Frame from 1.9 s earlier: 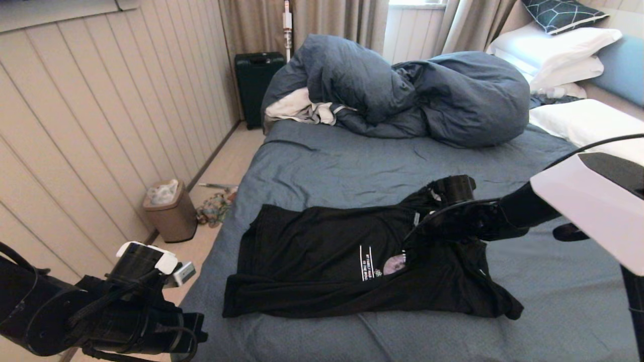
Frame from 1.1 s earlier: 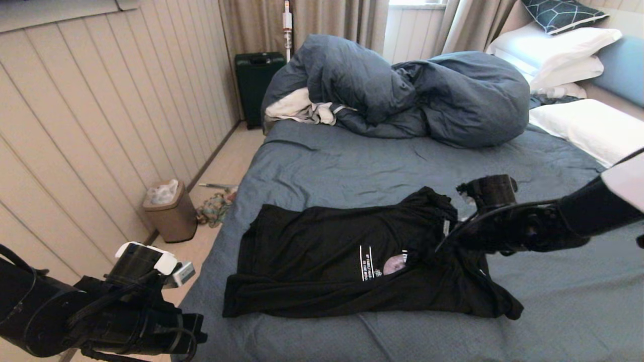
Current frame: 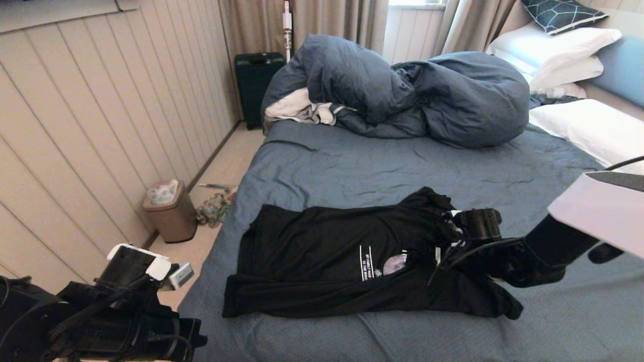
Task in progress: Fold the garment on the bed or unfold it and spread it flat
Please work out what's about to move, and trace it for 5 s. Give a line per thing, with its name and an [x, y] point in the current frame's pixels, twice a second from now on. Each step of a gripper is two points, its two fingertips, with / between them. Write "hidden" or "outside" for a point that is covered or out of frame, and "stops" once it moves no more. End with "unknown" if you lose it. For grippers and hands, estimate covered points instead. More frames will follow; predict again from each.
robot's left gripper: [208, 339]/[209, 339] [209, 340]/[210, 340] [210, 341]/[211, 341] [210, 342]/[211, 342] [211, 343]/[211, 343] [214, 340]/[214, 340] [215, 341]/[215, 341] [219, 322]/[220, 322] [241, 314]/[243, 315] [245, 314]/[271, 326] [248, 309]/[284, 324]
robot's right gripper: [444, 256]/[445, 256] [426, 232]/[427, 232] [425, 213]/[426, 213] [444, 253]/[446, 253] [423, 244]/[424, 244] [410, 223]/[412, 223] [410, 208]/[412, 208] [445, 233]/[447, 233] [480, 253]/[481, 253] [481, 259]/[482, 259] [480, 261]/[482, 262]

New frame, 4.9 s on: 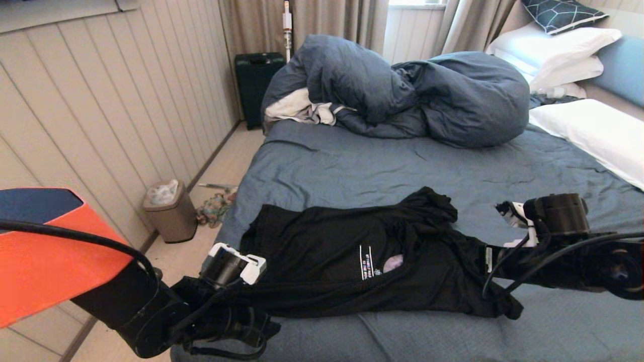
robot's left gripper: [249, 310]/[283, 325] [238, 300]/[277, 310] [236, 299]/[272, 307] [252, 303]/[253, 304] [250, 295]/[251, 295] [254, 269]/[255, 269] [249, 258]/[249, 258] [252, 255]/[252, 255] [253, 259]/[254, 259] [232, 248]/[255, 248] [237, 257]/[256, 258]

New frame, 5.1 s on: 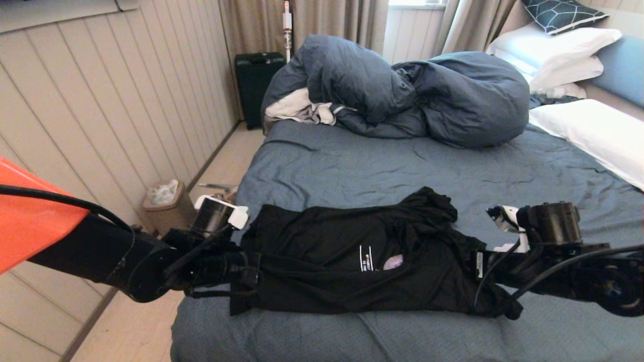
robot's left gripper: [258, 264]/[259, 264] [284, 266]/[284, 266] [288, 271]/[288, 271] [292, 274]/[293, 275] [295, 287]/[296, 287] [282, 268]/[283, 269] [283, 252]/[284, 252] [274, 248]/[275, 248] [245, 278]/[246, 278] [234, 292]/[235, 292] [241, 291]/[262, 290]
robot's right gripper: [468, 262]/[469, 262] [406, 259]/[407, 258] [360, 260]/[361, 259] [347, 265]/[348, 265] [344, 266]/[345, 266] [338, 262]/[340, 262] [339, 261]/[340, 260] [355, 255]/[356, 255] [443, 255]/[444, 255] [496, 255]/[497, 256] [504, 254]/[505, 255]

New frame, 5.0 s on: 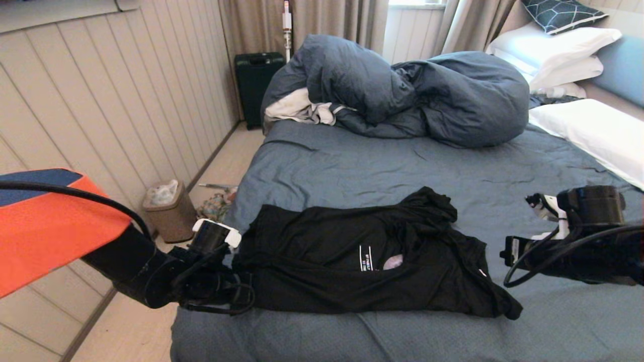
robot's left gripper: [241, 291]/[262, 290] [226, 284]/[259, 282] [225, 287]/[261, 283] [231, 291]/[263, 288] [248, 287]/[249, 287] [247, 277]/[248, 276] [246, 273]/[247, 273] [247, 279]/[248, 279] stops
robot's right gripper: [504, 254]/[505, 255] [506, 254]/[507, 254] [508, 250]/[510, 251] [510, 249]/[511, 250] [509, 249]/[511, 250] [509, 249]/[511, 249] [504, 256]/[506, 256] [502, 280]/[503, 280] [503, 293]/[532, 294] [488, 306]/[527, 307] [480, 305]/[522, 307]

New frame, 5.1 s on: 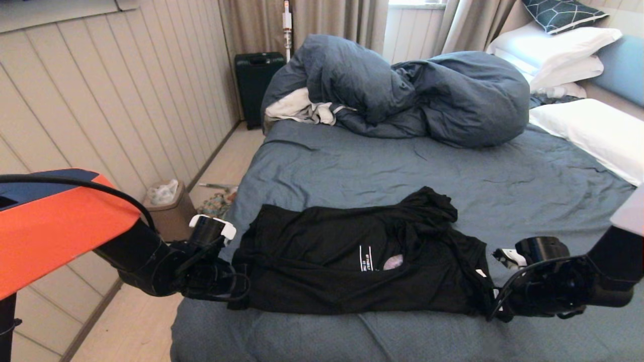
black printed T-shirt: [368, 259] [368, 259] [368, 259] [368, 259] [368, 258] [369, 259] [370, 261] [372, 264] [374, 268] [375, 272] [377, 275]
robot's left gripper: [246, 283]/[247, 283] [247, 284]/[247, 284] [247, 284]/[248, 284] [247, 284]/[248, 284] [237, 289]/[238, 289] [233, 295]/[234, 294] [231, 299]/[232, 298] [229, 305]/[229, 305] [221, 317]/[222, 317] [220, 321]/[221, 321] [214, 323]/[236, 325]
robot's right gripper: [480, 303]/[523, 306] [476, 297]/[520, 300] [479, 296]/[503, 298] [492, 297]/[493, 297] [510, 297]/[512, 297] [522, 300]/[524, 300] [526, 299]/[527, 299] [532, 311]/[533, 311] [544, 324]/[546, 324] [545, 330]/[547, 330] [533, 333]/[559, 327]

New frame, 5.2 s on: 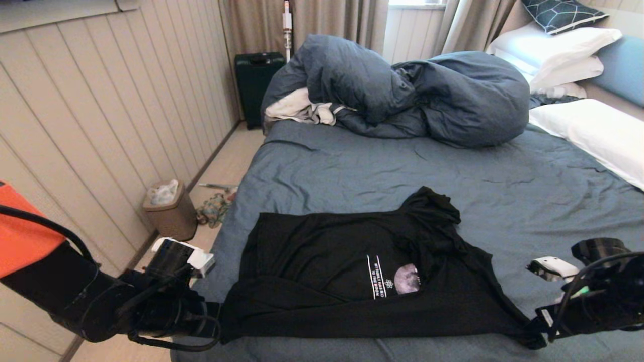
robot's left gripper: [210, 319]/[239, 321] [203, 271]/[230, 270] [229, 204]/[230, 204] [253, 187]/[254, 187] [251, 209]/[269, 207] [258, 219]/[284, 217] [272, 217]/[273, 217] stops
robot's right gripper: [531, 329]/[564, 322] [527, 281]/[560, 282] [515, 218]/[517, 218] [496, 224]/[497, 224] [495, 232]/[497, 232] [495, 238]/[496, 238] [493, 236]/[495, 236] [486, 217]/[487, 217] [465, 204]/[479, 206] [449, 210]/[477, 213] [452, 212]/[466, 214]

